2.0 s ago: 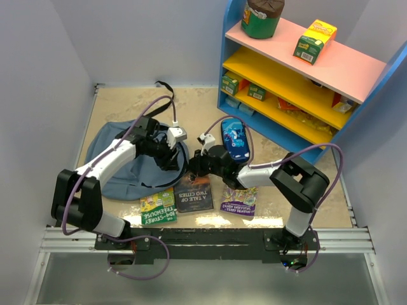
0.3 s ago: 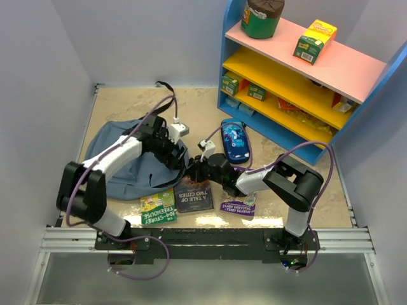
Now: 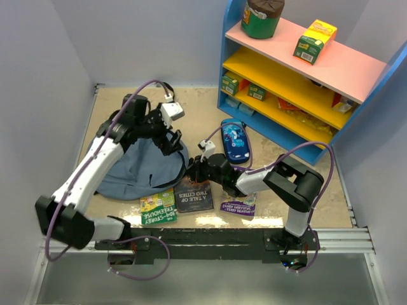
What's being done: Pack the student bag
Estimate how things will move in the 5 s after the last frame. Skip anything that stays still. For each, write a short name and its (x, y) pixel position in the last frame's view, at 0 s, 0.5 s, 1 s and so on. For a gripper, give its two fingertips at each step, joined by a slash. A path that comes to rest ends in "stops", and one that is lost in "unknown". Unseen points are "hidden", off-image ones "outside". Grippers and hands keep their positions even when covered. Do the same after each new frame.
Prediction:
dark A Tale of Two Cities book: (193, 193) (193, 193) (193, 193) (193, 193) (193, 193) (193, 193) (193, 193) (192, 191) (192, 188) (195, 187) (201, 185)
robot's left gripper: (172, 129)/(183, 147) (169, 135)/(182, 152) (169, 154)/(182, 172) (172, 159)/(184, 176) (175, 166)/(176, 167) (164, 154)/(165, 154) (155, 149)/(155, 149) (134, 141)/(134, 141) (129, 139)/(129, 139) stops
robot's right gripper: (186, 172)/(186, 172) (187, 172)/(187, 172) (187, 172)/(187, 172) (186, 172)/(186, 172) (186, 174)/(186, 174) (187, 177)/(187, 177) (175, 160)/(182, 157) (188, 166)/(201, 163) (170, 205)/(187, 192) (176, 204)/(191, 194) (187, 205)/(202, 195)

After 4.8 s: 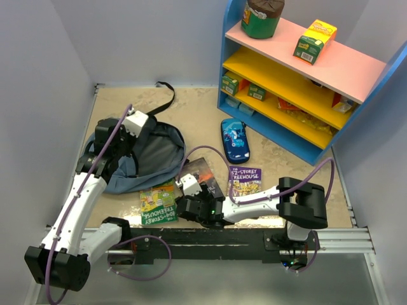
dark A Tale of Two Cities book: (201, 185) (200, 185) (204, 185) (197, 184) (193, 193) (202, 191) (205, 189) (204, 190) (207, 187) (199, 180) (188, 148)
purple 52-Storey Treehouse book: (244, 192) (244, 192) (247, 191) (249, 191) (249, 191) (249, 191) (249, 191) (249, 191) (252, 191) stops
robot's right gripper: (188, 205)/(203, 195) (185, 201)/(197, 192) (191, 196)/(191, 196) (199, 175)/(199, 175) (170, 139)/(170, 139) (175, 132)/(190, 123) (181, 192)/(200, 178) (186, 193)/(201, 182) (194, 187)/(195, 186) (199, 166)/(200, 165) (191, 130)/(192, 130)

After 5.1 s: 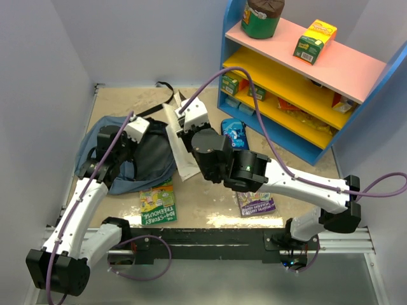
blue backpack: (128, 155) (127, 155) (126, 155) (126, 155) (126, 156) (126, 156) (126, 156) (124, 155) (125, 155) (133, 158) (143, 160)
dark A Tale of Two Cities book: (186, 140) (166, 146) (171, 159) (171, 160) (170, 161) (170, 160) (167, 159) (162, 157) (154, 160) (159, 160) (166, 159)
robot's left gripper: (130, 144)/(130, 144) (130, 145)/(130, 145) (132, 147)/(132, 148) (138, 148)/(139, 148) (139, 148)/(139, 148) (139, 147)/(139, 147) (140, 147)/(140, 147) (145, 142)/(145, 143) (148, 146)/(149, 147) (155, 151)/(156, 151) (165, 156)/(165, 156)
robot's right gripper: (187, 121)/(189, 121) (171, 126)/(172, 126) (166, 150)/(167, 150) (151, 167)/(170, 154) (188, 182)/(205, 182) (183, 171)/(196, 180) (183, 166)/(185, 168) (180, 162)/(182, 164) (156, 157)/(157, 158) (139, 150)/(141, 151) (164, 139)/(167, 140)

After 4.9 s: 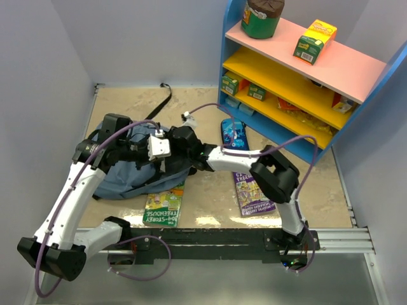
blue backpack: (140, 161) (165, 150) (167, 149) (164, 147) (164, 148) (166, 148) (166, 148) (166, 147) (165, 141) (167, 143) (167, 145)
dark A Tale of Two Cities book: (164, 160) (179, 151) (170, 158) (163, 155) (170, 158) (173, 157) (173, 157) (174, 156) (173, 148) stops
green 104-Storey Treehouse book: (164, 203) (166, 204) (165, 204) (165, 204) (165, 204) (165, 204) (165, 204) (167, 202) (170, 195) (198, 193) (200, 184)
robot's left gripper: (164, 158)/(164, 158) (162, 148)/(162, 148) (158, 143)/(158, 143) (160, 148)/(160, 148) (158, 143)/(158, 144) (157, 141)/(157, 141) stops
robot's right gripper: (159, 142)/(162, 143) (202, 135)/(205, 137) (185, 149)/(188, 150) (173, 138)/(176, 139) (175, 144)/(197, 145) (159, 219)/(176, 200) (154, 228)/(166, 206) (155, 220)/(166, 201) (161, 205)/(161, 204) (201, 200)/(202, 200) (206, 174)/(206, 174)

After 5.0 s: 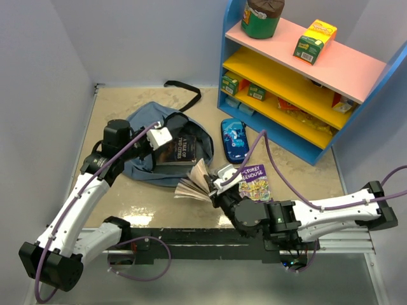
blue backpack: (167, 145) (166, 147) (165, 151) (163, 153) (163, 153) (163, 153) (163, 154) (162, 156) stops
dark A Tale of Two Cities book: (174, 150) (173, 153) (176, 155) (179, 157) (179, 157) (179, 157) (179, 157) (178, 158) hidden (174, 160) (174, 160)
green 104-Storey Treehouse book: (200, 184) (199, 151) (192, 162) (187, 177) (186, 179) (187, 180) (184, 175) (177, 160) (175, 161) (168, 159) (168, 159)
robot's left gripper: (156, 140)/(157, 140) (160, 147)/(160, 147) stops
robot's right gripper: (206, 173)/(206, 172) (199, 140)/(200, 139) (178, 156)/(179, 156) (177, 191)/(194, 175) (184, 194)/(204, 187) (188, 198)/(204, 196) (185, 197)/(187, 198) (185, 171)/(188, 171) (184, 177)/(187, 177) (172, 163)/(188, 162) (204, 160)/(225, 160)

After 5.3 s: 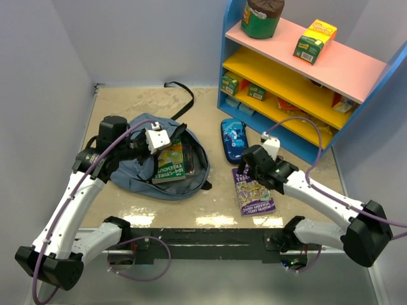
purple 52-Storey Treehouse book: (253, 190) (253, 190) (252, 190) (237, 196) (227, 195) (217, 195) (223, 191) (211, 172) (186, 161) (180, 170) (182, 171)
robot's left gripper: (162, 148)/(162, 148) (162, 148)/(162, 148) (161, 148)/(161, 148) (162, 148)/(162, 149) (167, 154)/(167, 155) (169, 155)/(169, 156) (169, 154)/(169, 154) (164, 147)/(164, 148) (158, 146)/(158, 146) stops
robot's right gripper: (241, 167)/(263, 173) (258, 170)/(278, 181) (251, 172)/(268, 183) (236, 187)/(253, 197) (216, 179)/(233, 189) (212, 183)/(225, 190) (223, 186)/(223, 186) (200, 143)/(200, 143) (182, 157)/(182, 157) (186, 167)/(199, 169) (199, 173)/(207, 174)

